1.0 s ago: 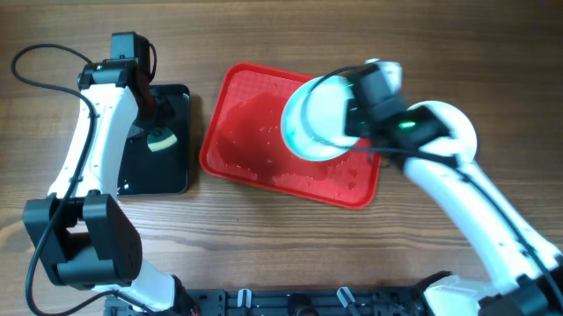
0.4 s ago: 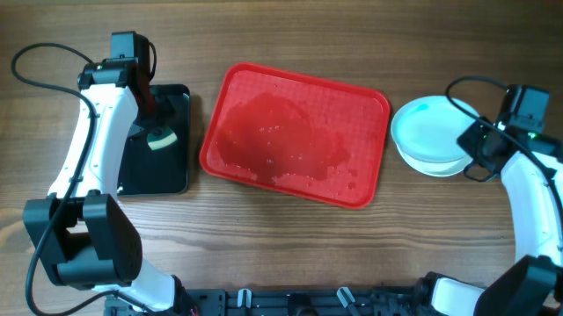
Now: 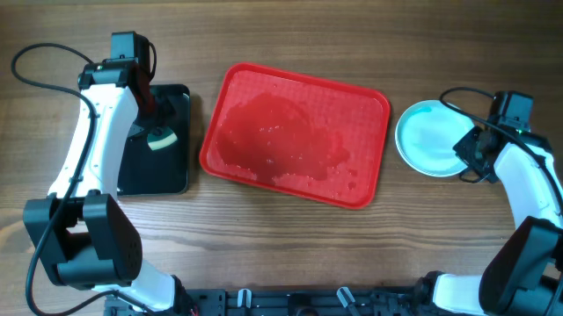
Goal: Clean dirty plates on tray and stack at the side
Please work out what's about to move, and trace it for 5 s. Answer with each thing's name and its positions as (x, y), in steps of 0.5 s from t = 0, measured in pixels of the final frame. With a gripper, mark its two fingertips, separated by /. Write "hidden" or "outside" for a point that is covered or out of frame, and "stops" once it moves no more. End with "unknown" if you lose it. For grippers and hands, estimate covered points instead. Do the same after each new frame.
robot's left gripper: (155, 127)/(155, 127) (155, 127)/(155, 127) (155, 128)/(155, 127) (155, 127)/(155, 127) (155, 126)/(155, 126) (153, 118)/(153, 118) (120, 119)/(163, 105) (98, 100)/(147, 82) stops
robot's right gripper: (470, 154)/(481, 163) (382, 143)/(403, 152) (377, 162)/(381, 164) (373, 147)/(374, 147) (357, 137)/(388, 136) (355, 122)/(393, 117) (360, 111)/(400, 105) (395, 108)/(445, 99) (420, 105)/(473, 106) (393, 161)/(436, 155) (391, 163)/(434, 159)

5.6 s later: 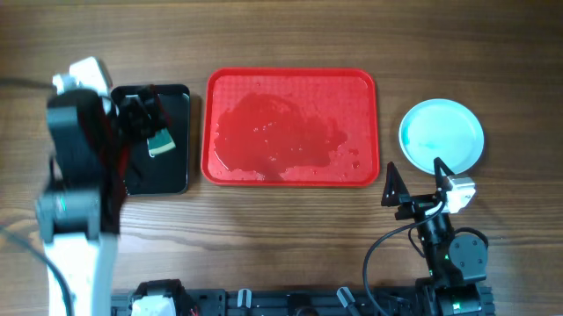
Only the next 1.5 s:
robot's left gripper: (101, 105)/(150, 87) (142, 160)/(188, 156) (152, 166)/(200, 168) (153, 167)/(200, 169)

